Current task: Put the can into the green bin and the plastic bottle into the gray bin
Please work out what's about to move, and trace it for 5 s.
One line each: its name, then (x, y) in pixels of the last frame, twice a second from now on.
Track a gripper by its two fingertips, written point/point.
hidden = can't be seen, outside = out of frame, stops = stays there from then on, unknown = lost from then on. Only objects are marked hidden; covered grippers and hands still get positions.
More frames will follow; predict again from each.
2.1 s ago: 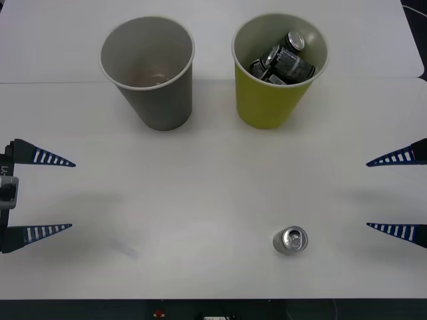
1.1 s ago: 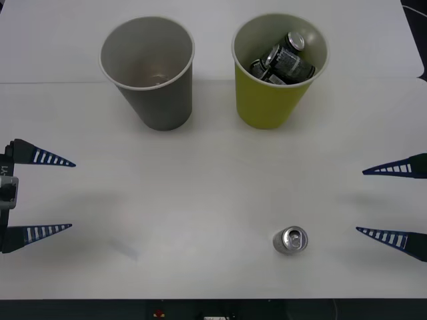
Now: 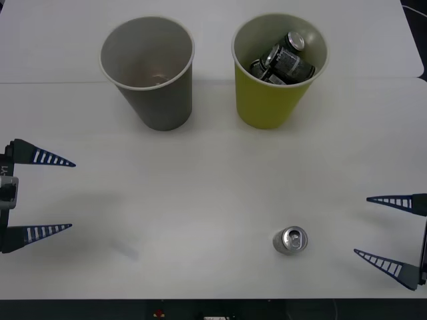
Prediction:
black drink can with silver top: (290, 241) (290, 241) (290, 241) (290, 241) (290, 241) (290, 241) (291, 239) (294, 231) (313, 228) (348, 225) (368, 212)
robot's right gripper: (358, 248)/(369, 201) (347, 266)/(357, 219) (329, 268)/(340, 223) (307, 262)/(320, 219) (287, 259)/(301, 218) (270, 254)/(286, 213) (271, 238)/(279, 219) (277, 227)/(278, 224) (294, 227)/(295, 225) (330, 225)/(330, 222) (352, 214)/(353, 211)

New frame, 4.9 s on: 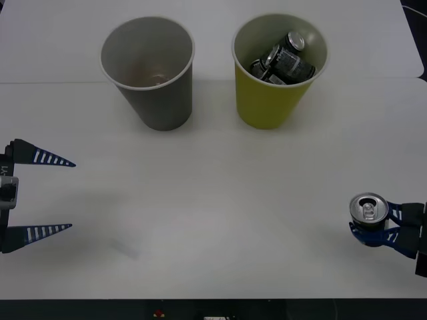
black drink can with silver top: (368, 217) (369, 175) (371, 133) (350, 81) (316, 21) (298, 21) (288, 28) (289, 62) (289, 70) stops
robot's right gripper: (350, 216)/(351, 212) (368, 192)/(370, 188) (375, 133)/(378, 130) (323, 66)/(326, 64) (301, 13)/(303, 10) (284, 13)/(287, 11) (275, 28)/(278, 25) (261, 34)/(292, 12) (261, 18)/outside (276, 13)/outside (295, 49)/(331, 17)

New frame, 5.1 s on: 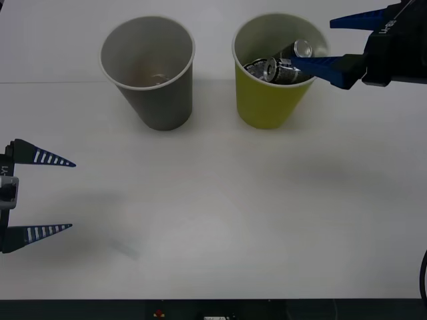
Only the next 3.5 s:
robot's right gripper: (296, 56)/(332, 22) (300, 120)/(329, 74) (307, 159)/(328, 110) (320, 192)/(333, 140) (344, 219)/(348, 165) (373, 234)/(370, 177) (382, 234)/(378, 175) (377, 235)/(372, 175)

